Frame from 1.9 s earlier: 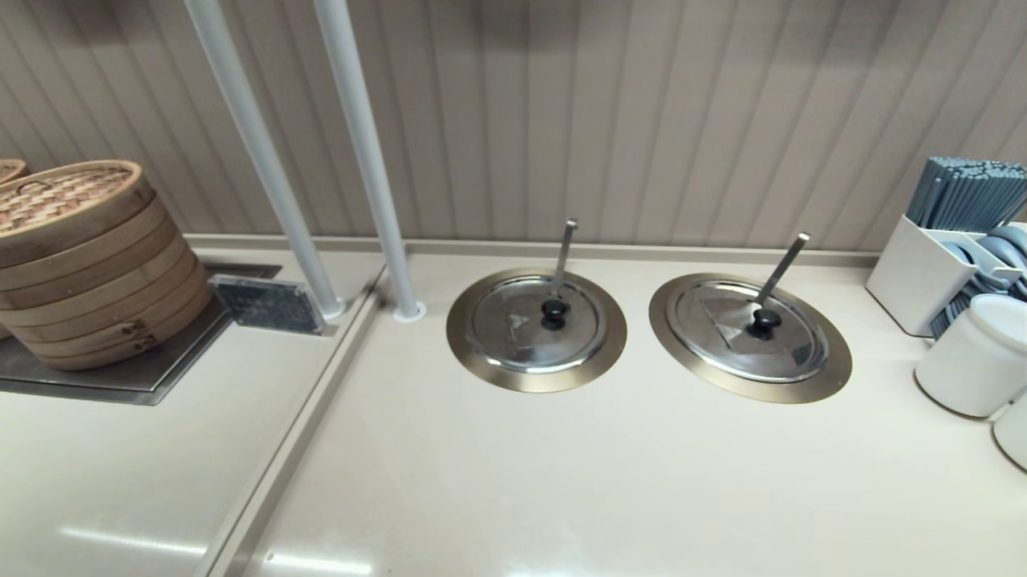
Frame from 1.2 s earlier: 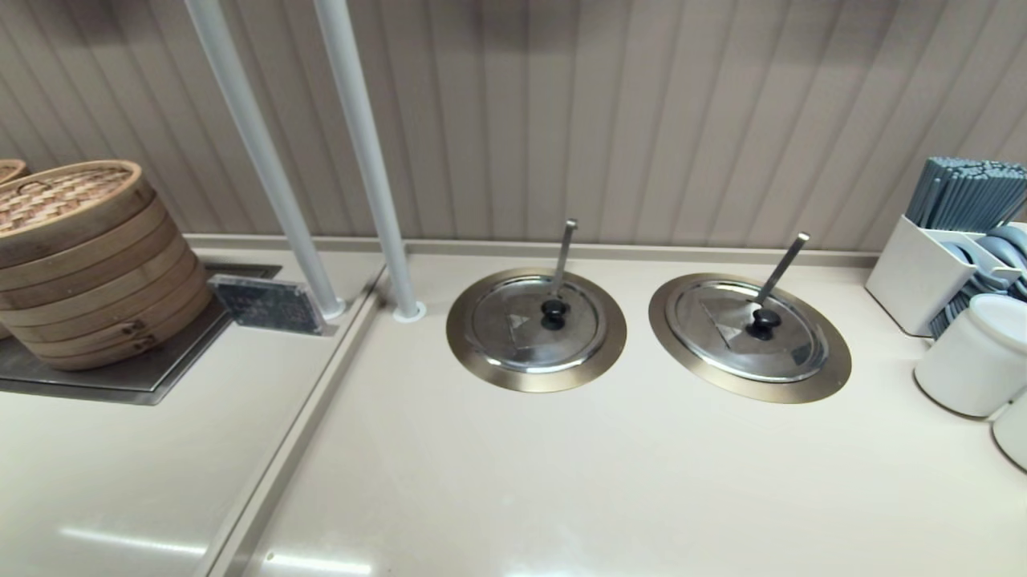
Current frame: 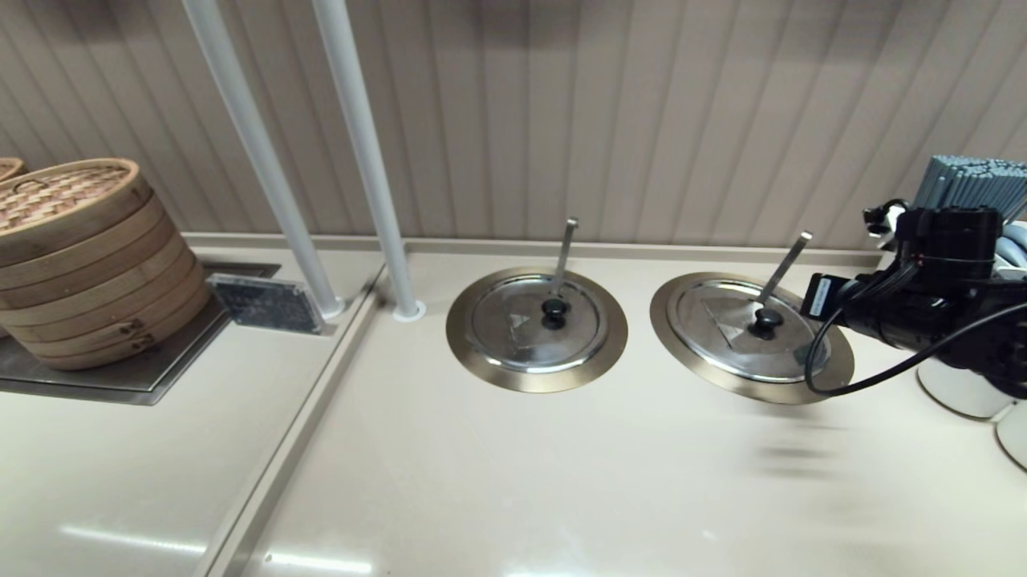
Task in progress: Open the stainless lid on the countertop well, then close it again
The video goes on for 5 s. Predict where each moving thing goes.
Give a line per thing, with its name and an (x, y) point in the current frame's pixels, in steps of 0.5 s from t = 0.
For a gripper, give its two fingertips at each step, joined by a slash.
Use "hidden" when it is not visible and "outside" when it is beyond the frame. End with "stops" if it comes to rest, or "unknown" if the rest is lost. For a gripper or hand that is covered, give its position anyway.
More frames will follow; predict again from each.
robot's right gripper: (812, 297)/(815, 297) (755, 312)/(799, 315) (751, 318)/(811, 325) (753, 316)/(817, 326) (743, 317)/(807, 329) (736, 312)/(799, 324) (728, 312)/(790, 324) (727, 309)/(788, 321) (723, 301)/(785, 315) (739, 296)/(802, 311) (731, 307)/(792, 321)

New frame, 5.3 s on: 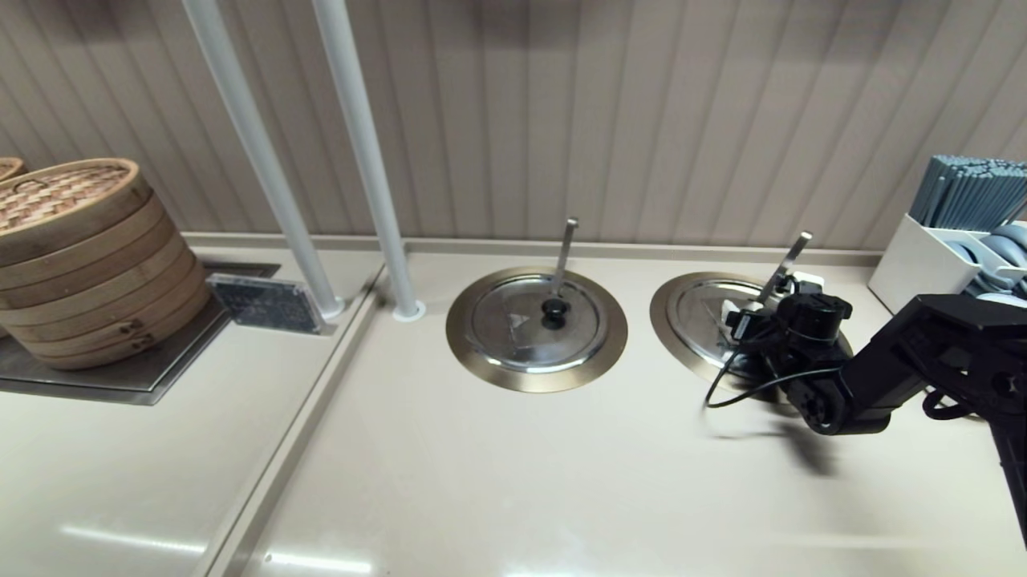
robot's right gripper: (725, 308)/(785, 322) (721, 306)/(781, 320) (719, 298)/(780, 313) (716, 292)/(777, 308) (700, 286)/(762, 301) (681, 287)/(744, 301) (660, 292)/(724, 304) (687, 283)/(752, 296) (738, 285)/(802, 300) (731, 299)/(792, 314) (725, 297)/(786, 311)

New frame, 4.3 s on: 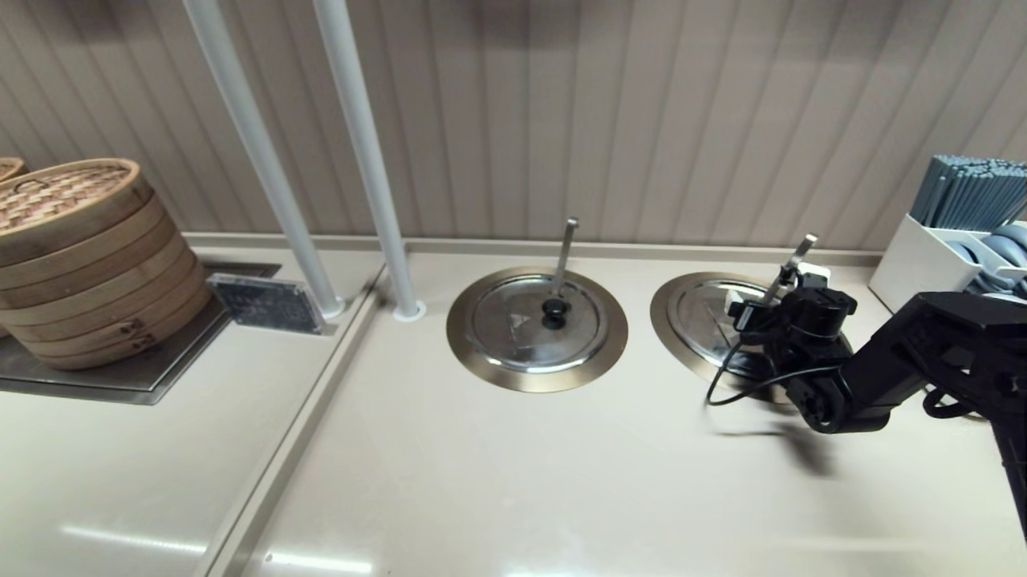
hinged stainless lid with black knob: (749, 329) (748, 327) (747, 326) (746, 325) (748, 327) (749, 329) (749, 329) (748, 327) (745, 324) (736, 319) (724, 314)
robot's right gripper: (734, 295)/(797, 310) (728, 300)/(789, 314) (721, 294)/(783, 308) (715, 291)/(777, 306) (732, 294)/(795, 307) (720, 305)/(782, 317) (715, 305)/(776, 317) (713, 300)/(775, 313) (702, 293)/(765, 305) (692, 282)/(756, 294) (678, 281)/(742, 293)

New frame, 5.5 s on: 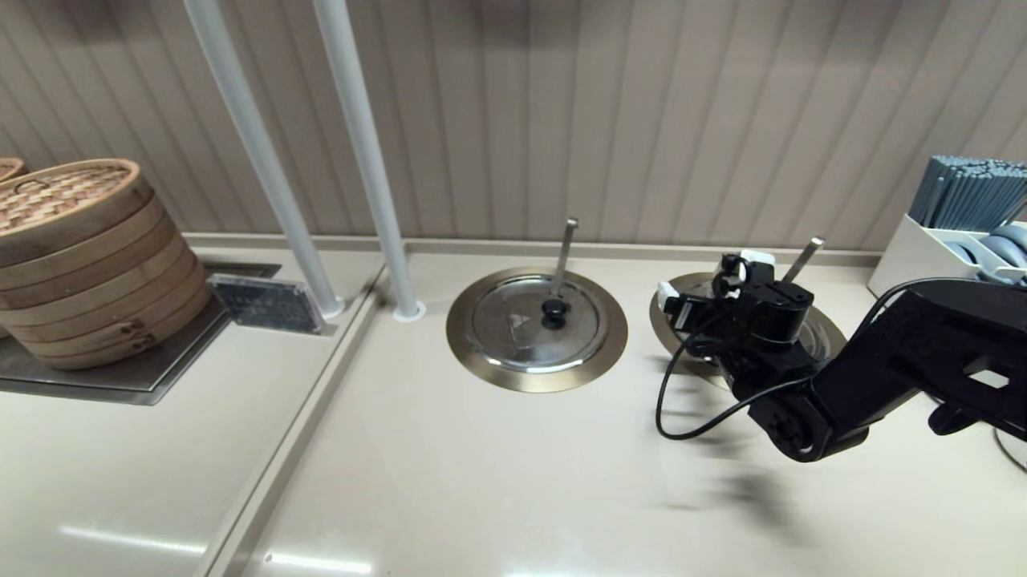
robot's right gripper: (662, 286)/(726, 296) (651, 263)/(719, 275) (712, 247)/(783, 263) (744, 259)/(809, 276) (758, 266)/(821, 283) (754, 259)/(815, 275) (747, 266)/(805, 281) (751, 266)/(798, 278) (773, 269)/(776, 269) stops

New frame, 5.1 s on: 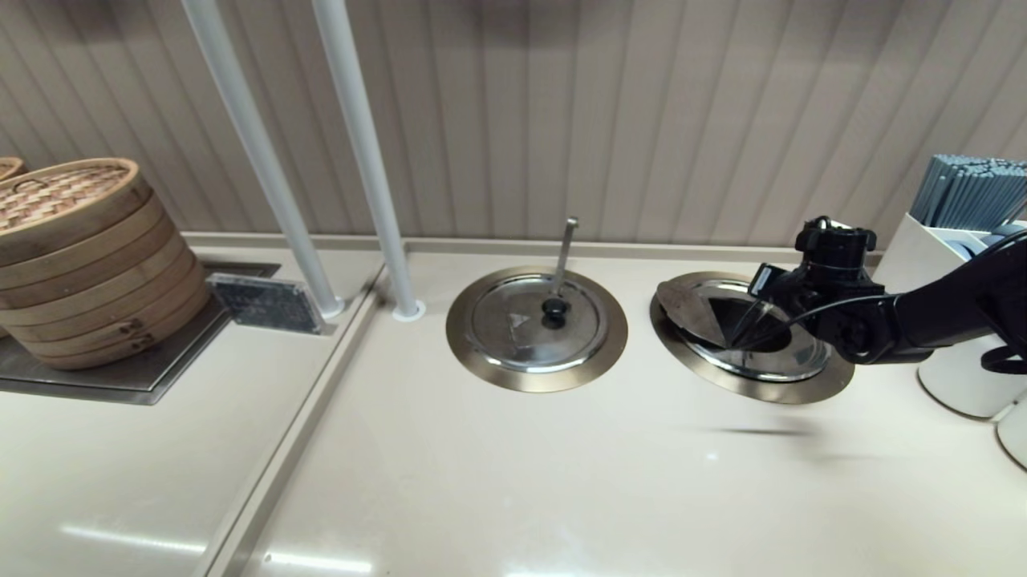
robot's right gripper: (772, 280)/(774, 281) (780, 256)/(783, 256) (789, 261)/(792, 261) (805, 253)/(808, 253) (767, 263)/(769, 264) (801, 256)/(803, 256) (779, 244)/(781, 245) (806, 248)/(808, 249) (779, 241)/(782, 241) (801, 246)/(803, 247) (804, 236)/(807, 236)

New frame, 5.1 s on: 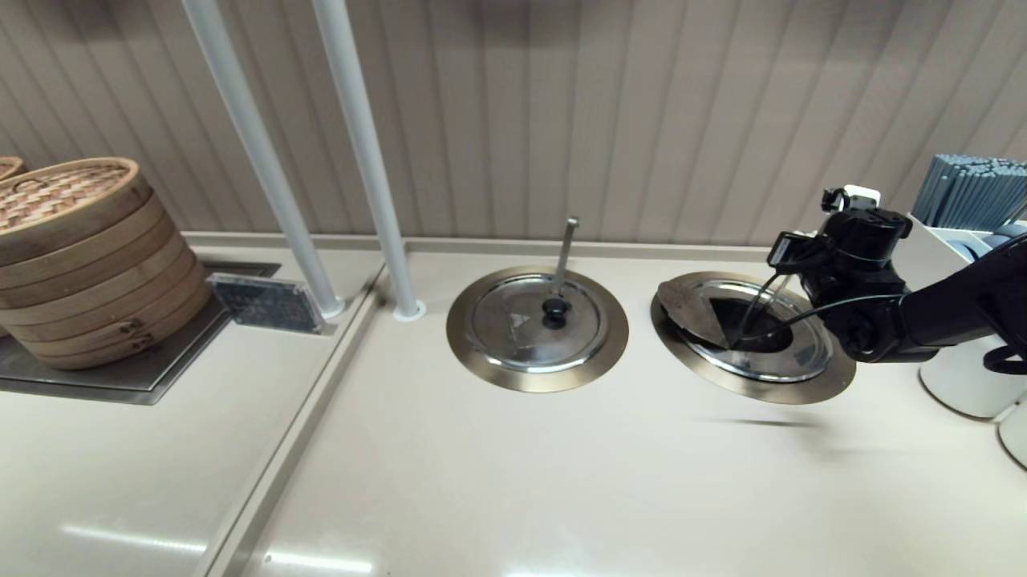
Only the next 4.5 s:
robot's right gripper: (798, 237)/(801, 237) (774, 246)/(777, 246) (799, 252)/(801, 252) (779, 254)/(781, 255) (791, 247)/(793, 247) (789, 264)/(791, 264) (777, 252)/(811, 260) (773, 251)/(825, 262) (769, 240)/(827, 255) (753, 238)/(811, 256)

